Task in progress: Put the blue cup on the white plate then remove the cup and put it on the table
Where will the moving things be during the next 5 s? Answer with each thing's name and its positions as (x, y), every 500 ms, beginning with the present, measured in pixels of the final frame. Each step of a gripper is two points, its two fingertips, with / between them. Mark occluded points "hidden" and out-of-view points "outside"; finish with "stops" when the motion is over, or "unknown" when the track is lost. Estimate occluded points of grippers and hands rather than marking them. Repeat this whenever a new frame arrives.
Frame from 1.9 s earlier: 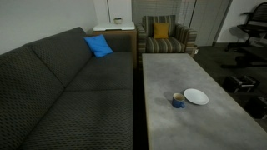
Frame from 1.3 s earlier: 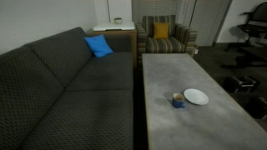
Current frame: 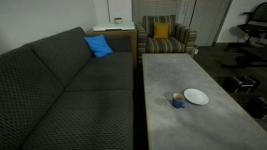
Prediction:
gripper: outside outside (246, 30)/(246, 34) (241, 33)/(240, 37) (231, 43)/(224, 47) (207, 53)/(198, 57) (204, 55)/(195, 59) (207, 57)/(195, 60) (204, 70)/(192, 73) (196, 75)/(184, 80) (197, 87)/(184, 92)

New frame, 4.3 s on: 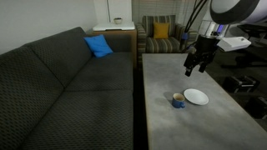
gripper: (200, 72)/(188, 75) (196, 83)/(183, 89) (197, 88)/(184, 94) (195, 93)/(182, 100) (189, 96)/(177, 102) (189, 99)/(177, 104) (190, 100)/(178, 105) (188, 102)/(175, 107) (192, 102)/(179, 106) (194, 102)/(180, 105) (192, 104)/(178, 107)

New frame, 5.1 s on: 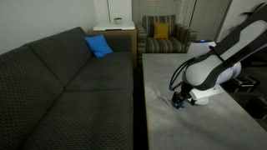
blue cup: (179, 101) (179, 101) (179, 101) (179, 101) (178, 101) (179, 99) (181, 95) (186, 92) (193, 90) (196, 91) (198, 92)
gripper: (191, 104)/(178, 108) (187, 108)/(179, 110) (187, 107)/(178, 110) (186, 106)/(179, 108) (183, 107)/(181, 107) (183, 106)/(181, 107) (186, 100)/(184, 101) (190, 98)/(188, 98) (197, 96)/(195, 96) (201, 97)/(199, 97) (202, 98)/(200, 98)

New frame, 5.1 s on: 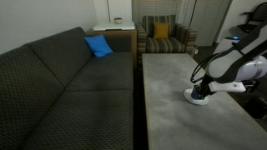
gripper: (202, 99)/(200, 99) (204, 101)/(199, 101) (208, 101)/(196, 102) (205, 101)/(191, 102) (206, 100)/(191, 101) (208, 97)/(193, 98) (209, 97)/(194, 98) (209, 98)/(197, 98) (207, 98)/(199, 98) (206, 99)/(199, 99) (204, 99)/(199, 99)

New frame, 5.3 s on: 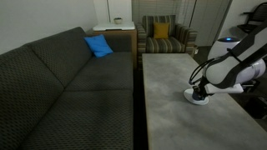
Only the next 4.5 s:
blue cup: (199, 94) (198, 94) (191, 95) (181, 98) (175, 102) (178, 100) stops
gripper: (202, 99)/(200, 99) (202, 99)/(200, 99) (198, 97)/(196, 97) (185, 103)/(183, 103) (178, 108)/(176, 108) (183, 106)/(182, 106) (188, 107)/(183, 110) (193, 107)/(181, 112) (193, 106)/(181, 113) unknown

